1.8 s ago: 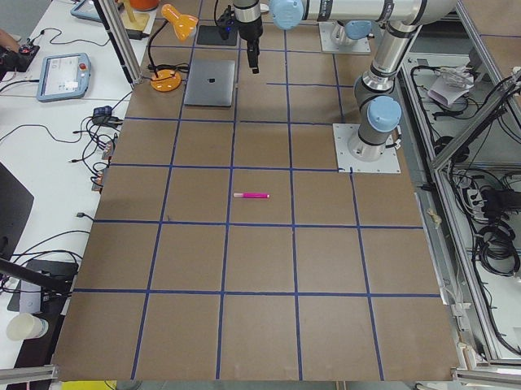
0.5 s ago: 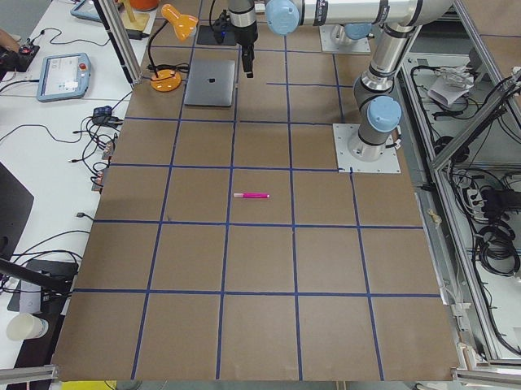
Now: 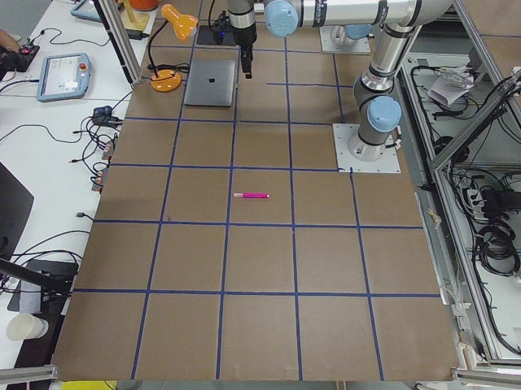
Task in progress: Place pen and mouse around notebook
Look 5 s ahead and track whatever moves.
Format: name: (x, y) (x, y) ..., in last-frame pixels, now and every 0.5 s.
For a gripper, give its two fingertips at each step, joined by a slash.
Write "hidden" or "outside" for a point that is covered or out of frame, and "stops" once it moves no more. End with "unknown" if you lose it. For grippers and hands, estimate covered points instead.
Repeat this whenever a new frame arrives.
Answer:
pink pen: (252, 195) (252, 195) (252, 195) (252, 195) (252, 195) (252, 195) (252, 195) (252, 195) (252, 194) (243, 184) (235, 164)
white computer mouse: (259, 8) hidden hidden hidden (259, 8) (259, 8) (259, 8) (258, 6) (256, 3) (230, 8) (228, 12)
robot's left gripper: (249, 78)/(250, 61) (247, 78)/(248, 61) (243, 96)/(241, 78) (235, 142)/(234, 121) (241, 190)/(241, 169) (249, 200)/(249, 180) (250, 201)/(250, 186) (250, 199)/(250, 189) (250, 198)/(250, 191) (247, 193)/(247, 189) (227, 164)/(226, 161)
robot's right gripper: outside outside outside outside (256, 7)/outside (260, 11)/(257, 2) (262, 13)/(259, 4) (261, 14)/(260, 7) (258, 8)/(257, 2) (243, 7)/(242, 0) (223, 22)/(223, 15)

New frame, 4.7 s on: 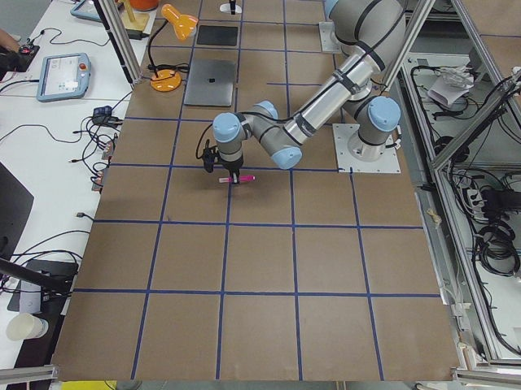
pink pen: (237, 179) (234, 153) (231, 128) (229, 104) (237, 91) (244, 80) (247, 80) (251, 80) (252, 83) stops
white computer mouse: (230, 8) (227, 16) (223, 23) (219, 30) stops
robot's left gripper: (238, 184)/(238, 181) (224, 148)/(223, 145) (228, 115)/(226, 113) (231, 106)/(229, 103) (238, 91)/(236, 89) (246, 83)/(243, 82) (252, 82)/(249, 81) (253, 82)/(250, 82) (253, 84)/(250, 83) (256, 85)/(248, 83) (250, 90)/(235, 81)
robot's right gripper: (234, 14)/(234, 7) (218, 26)/(219, 19) (220, 34)/(221, 28) (222, 37)/(223, 30) (222, 38)/(223, 30) (217, 29)/(218, 19) (216, 10)/outside outside stops

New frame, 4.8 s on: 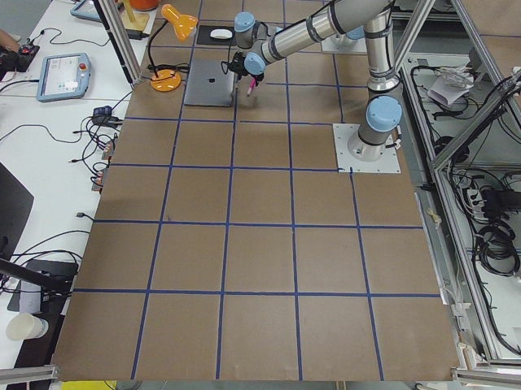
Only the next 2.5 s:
robot's left gripper: (255, 87)/(239, 81) (241, 94)/(230, 82) (229, 92)/(225, 76) (226, 93)/(224, 76) (237, 88)/(236, 70) (251, 74)/(250, 57)

